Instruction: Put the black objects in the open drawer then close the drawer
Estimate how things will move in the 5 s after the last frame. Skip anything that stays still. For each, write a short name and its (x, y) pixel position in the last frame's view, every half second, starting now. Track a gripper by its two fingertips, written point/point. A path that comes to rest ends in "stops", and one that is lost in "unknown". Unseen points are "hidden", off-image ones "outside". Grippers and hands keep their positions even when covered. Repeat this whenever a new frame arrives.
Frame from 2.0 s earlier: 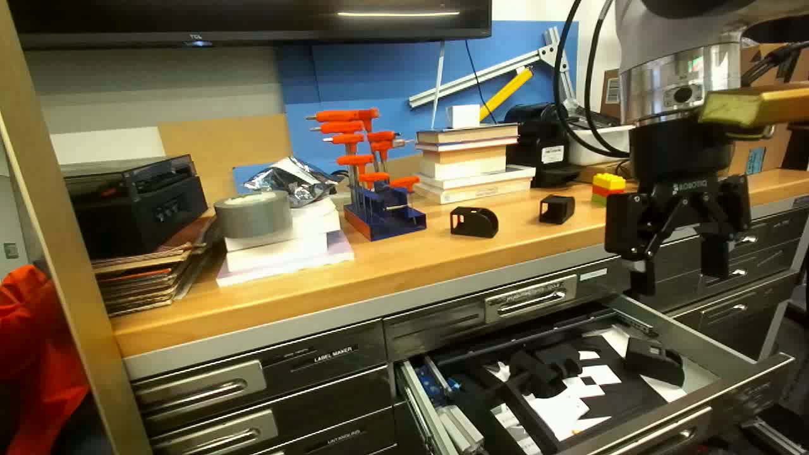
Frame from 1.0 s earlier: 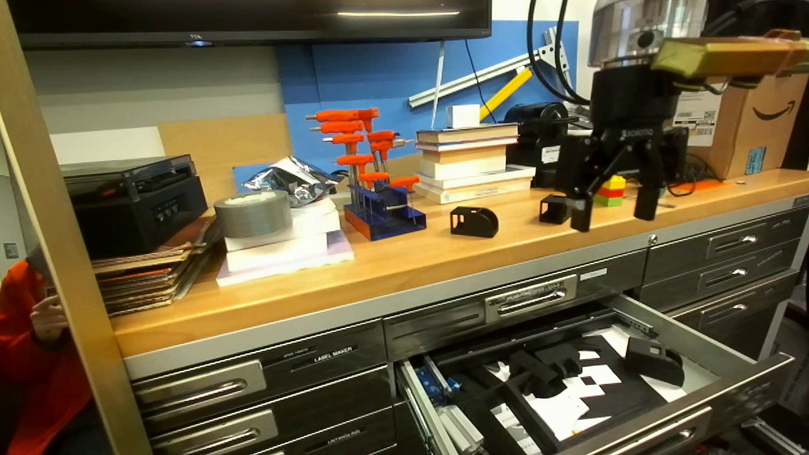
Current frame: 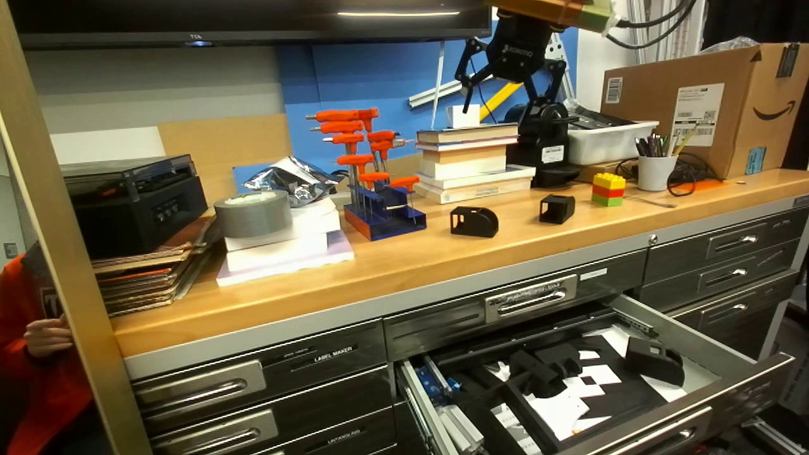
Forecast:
small black boxy plastic part: (556, 209) (556, 209) (556, 209) (556, 209) (556, 209) (559, 209) (573, 212) (598, 219) (620, 260) (626, 298) (623, 329)
gripper: (520, 126)/(468, 113) (554, 140)/(507, 131) (570, 169)/(525, 162) (582, 185)/(538, 180) (585, 203)/(542, 199) (578, 213)/(550, 210) (580, 213)/(554, 211) (612, 219)/(582, 215) (645, 267)/(610, 262) (653, 313)/(617, 307) (644, 345)/(608, 337)

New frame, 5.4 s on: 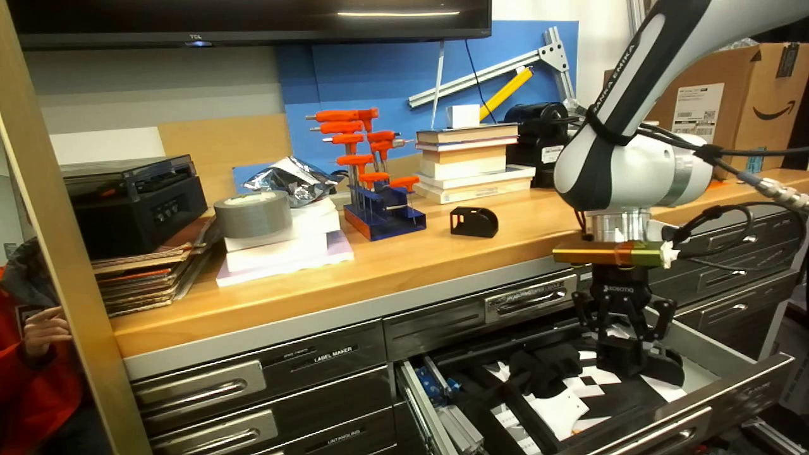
small black boxy plastic part: (621, 354) (616, 373) (612, 389) stops
gripper: (642, 363)/(605, 356) (653, 366)/(593, 353) (637, 314)/(578, 301) (649, 254)/(583, 243) (592, 203)/(529, 199) (565, 173)/(506, 180) (532, 171)/(488, 182) (506, 180)/(481, 195) (487, 181)/(476, 193) (490, 199)/(483, 207) (487, 204)/(480, 212)

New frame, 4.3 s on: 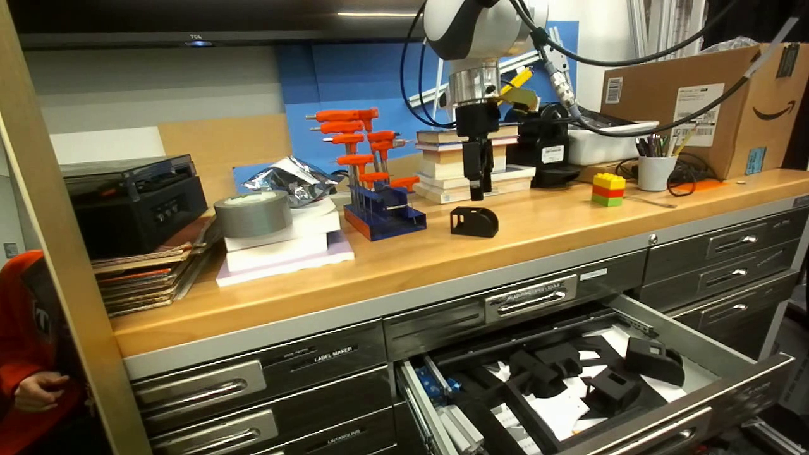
rounded black plastic part: (474, 222) (474, 222) (474, 222) (474, 222) (474, 222) (477, 221) (480, 219) (541, 217) (612, 216) (621, 251) (629, 284)
gripper: (488, 192)/(480, 200) (488, 203)/(481, 212) (487, 204)/(480, 212) (487, 205)/(478, 214) (485, 212)/(473, 223) (482, 221)/(473, 229) (486, 220)/(477, 228) (538, 201)/(524, 208) (624, 218)/(601, 226) (642, 255)/(617, 263) (642, 287)/(619, 294)

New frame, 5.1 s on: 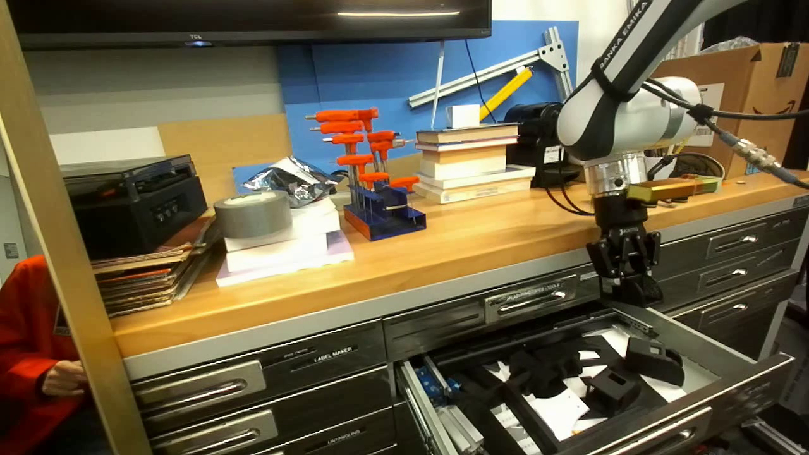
rounded black plastic part: (631, 289) (652, 309) (650, 321) (638, 343) (622, 368) stops
gripper: (643, 291)/(621, 298) (664, 311)/(648, 319) (661, 327)/(649, 335) (656, 328)/(645, 336) (660, 320)/(641, 334) (656, 307)/(621, 308) (674, 343)/(622, 329) (694, 364)/(629, 333) (680, 338)/(618, 307) (694, 377)/(632, 341) (701, 387)/(646, 343)

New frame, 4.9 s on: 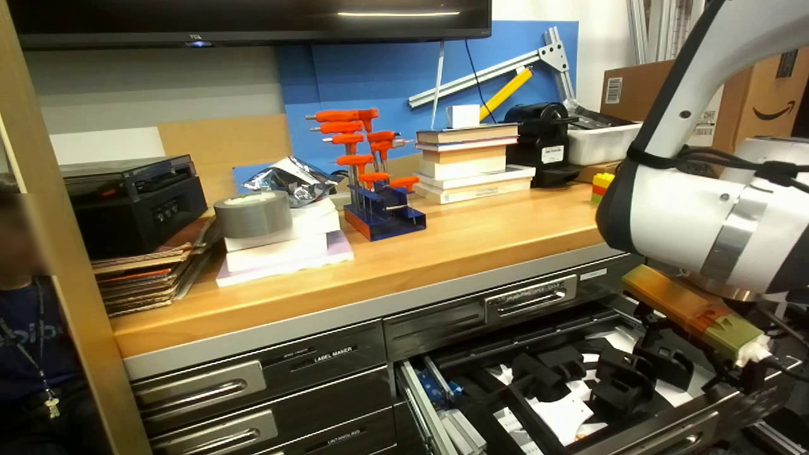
small black boxy plastic part: (613, 397) (614, 398) (614, 398) (614, 397) (613, 396) (598, 382) (578, 365) (565, 353) stops
rounded black plastic part: (626, 372) (628, 373) (628, 373) (627, 372) (626, 372) (611, 360) (591, 345) (578, 335) stops
dark metal drawer with silver handle: (589, 392) (590, 393) (590, 393) (589, 392) (588, 392) (570, 391) (545, 390) (528, 389) stops
gripper: (704, 391)/(646, 348) (705, 395)/(652, 346) (734, 430)/(677, 374) (724, 427)/(662, 372) (693, 433)/(629, 382) (640, 400)/(583, 359) (579, 347)/(533, 311) (634, 379)/(576, 342) (671, 388)/(605, 355) (711, 378)/(635, 353) (750, 386)/(658, 367)

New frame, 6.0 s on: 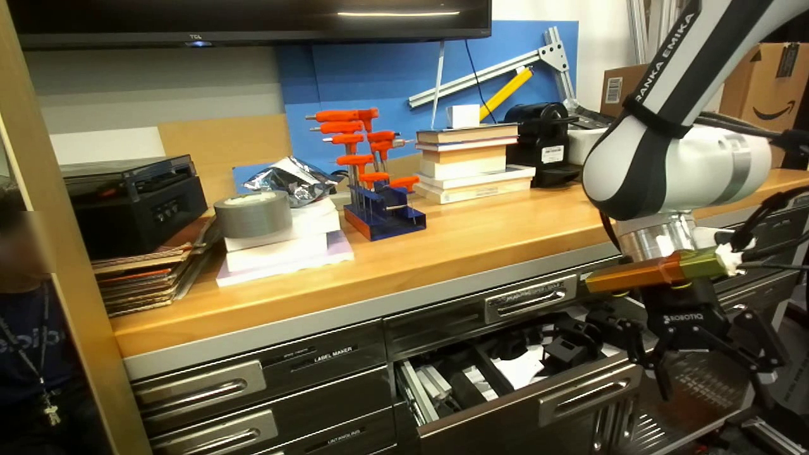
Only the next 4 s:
small black boxy plastic part: (565, 353) (565, 353) (565, 353) (564, 352) (550, 341) hidden hidden hidden hidden
rounded black plastic part: (578, 335) (578, 335) (578, 335) (577, 334) (562, 325) hidden hidden hidden hidden
dark metal drawer with silver handle: (528, 389) (528, 389) (528, 389) (527, 389) (518, 388) (509, 387) stops
gripper: (763, 406)/(673, 399) (759, 416)/(673, 413) (748, 418)/(668, 421) (736, 418)/(661, 425) (687, 416)/(618, 415) (616, 410)/(559, 398) (575, 398)/(523, 383) (566, 399)/(515, 383) (568, 394)/(515, 381)

